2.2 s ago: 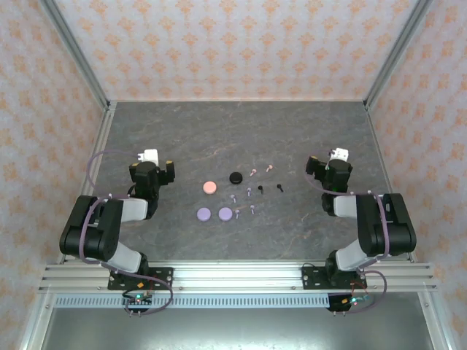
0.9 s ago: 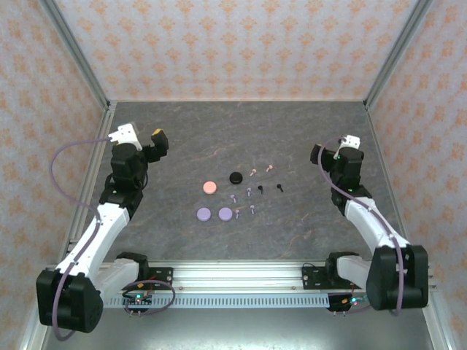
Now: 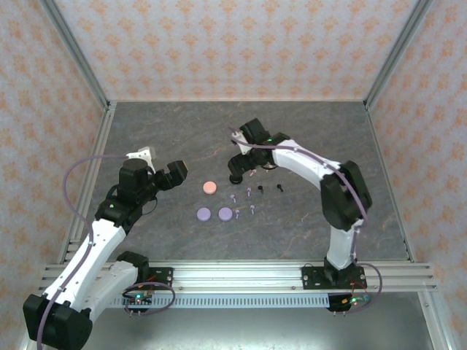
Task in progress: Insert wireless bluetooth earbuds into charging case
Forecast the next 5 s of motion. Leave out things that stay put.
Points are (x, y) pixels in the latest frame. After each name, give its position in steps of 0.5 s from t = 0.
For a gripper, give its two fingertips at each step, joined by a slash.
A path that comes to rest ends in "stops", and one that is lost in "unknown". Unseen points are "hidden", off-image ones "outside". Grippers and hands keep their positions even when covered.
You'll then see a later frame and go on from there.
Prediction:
robot's left gripper: (160, 171)/(183, 165) (159, 172)/(183, 166) (158, 173)/(182, 167) (158, 173)/(182, 167) (157, 175)/(181, 168) (159, 171)/(183, 165) (184, 158)/(202, 158) (218, 166)/(228, 171) (233, 170)/(239, 173) (241, 173)/(245, 174) (241, 175)/(244, 176)
robot's right gripper: (232, 172)/(245, 160) (217, 176)/(227, 166) (220, 181)/(230, 172) (227, 188)/(236, 178) (229, 188)/(236, 179) (234, 184)/(239, 176) (238, 176)/(242, 164) (239, 180)/(241, 167) (237, 181)/(239, 168) (236, 181)/(237, 168) (236, 189)/(240, 164)

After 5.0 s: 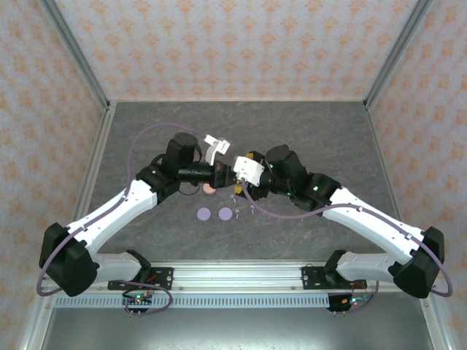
black charging case: hidden (227, 168) (224, 173) (225, 177) stops
robot's left gripper: (241, 175)/(244, 176) (226, 169)/(228, 171) (223, 171)/(225, 175) (224, 176)/(225, 181) (224, 180)/(226, 184) (224, 178)/(227, 188) (225, 180)/(228, 189) stops
robot's right gripper: (236, 189)/(239, 164) (246, 192)/(253, 169) (237, 185)/(239, 167) (231, 187)/(229, 173) (230, 185)/(229, 180) (230, 186)/(229, 182) (230, 185)/(230, 182) (231, 186)/(230, 183) (232, 189)/(231, 175) (232, 185)/(232, 166) (232, 173)/(236, 154)

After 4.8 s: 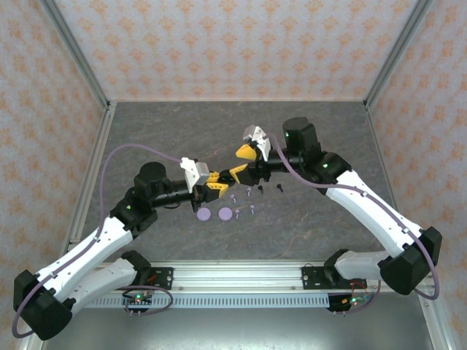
black charging case: (226, 178) (225, 177) (224, 176) (223, 176) (223, 176) (223, 176) (223, 176) (223, 176) (228, 171) (234, 172) (235, 173)
robot's left gripper: (226, 182)/(227, 186) (226, 182)/(227, 186) (223, 181)/(224, 185) (223, 182)/(224, 186) (222, 181)/(223, 185) (222, 181)/(223, 184) (222, 181)/(223, 185) (222, 181)/(223, 185) (228, 174)/(229, 178) (234, 176)/(235, 179) (235, 177)/(237, 180)
robot's right gripper: (232, 176)/(234, 157) (236, 168)/(241, 149) (255, 173)/(267, 164) (259, 186)/(266, 184) (256, 187)/(263, 185) (254, 190)/(261, 187) (255, 193)/(260, 191) (255, 186)/(259, 184) (251, 161)/(254, 159) (238, 168)/(241, 165) (230, 172)/(233, 169)

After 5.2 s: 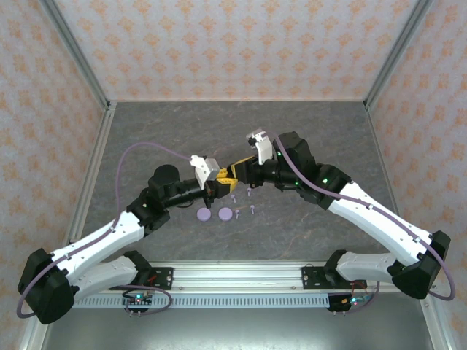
robot's left gripper: (235, 177)/(237, 180) (236, 176)/(237, 179) (237, 175)/(239, 178) (237, 175)/(239, 178) (238, 176)/(240, 179) (239, 176)/(240, 179) (239, 173)/(241, 176) (240, 172)/(242, 174) stops

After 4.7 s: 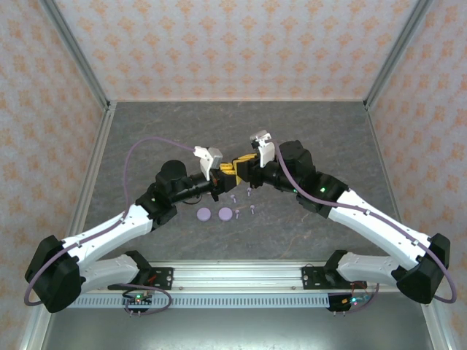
black charging case: (239, 166) (239, 166) (236, 170) (230, 173) (229, 174) (228, 174) (228, 174) (229, 174) (230, 173) (235, 172) (237, 171)
robot's left gripper: (241, 170)/(243, 173) (241, 170)/(243, 173) (237, 174)/(239, 177) (230, 177)/(231, 181) (229, 179)/(231, 182) (228, 178)/(230, 182) (228, 179)/(230, 183) (228, 179)/(230, 183) (231, 177)/(232, 180) (236, 175)/(238, 178) (238, 175)/(240, 178)
robot's right gripper: (233, 167)/(235, 163) (231, 168)/(237, 161) (243, 156)/(255, 147) (273, 176)/(285, 174) (268, 187)/(280, 185) (271, 186)/(280, 183) (271, 188)/(278, 186) (274, 187)/(278, 186) (272, 171)/(276, 170) (252, 164)/(255, 163) (237, 163)/(241, 162)

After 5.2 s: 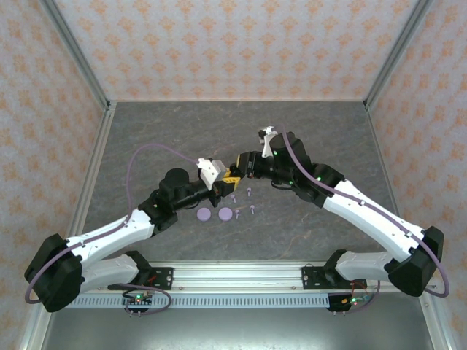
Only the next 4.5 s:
robot's right gripper: (236, 163)/(239, 162) (235, 164)/(238, 163) (235, 165)/(239, 164) (234, 166)/(238, 165) (234, 167)/(240, 166) (237, 164)/(248, 160) (239, 168)/(251, 161) (232, 170)/(238, 165) (236, 171)/(241, 164) (250, 164)/(264, 156)

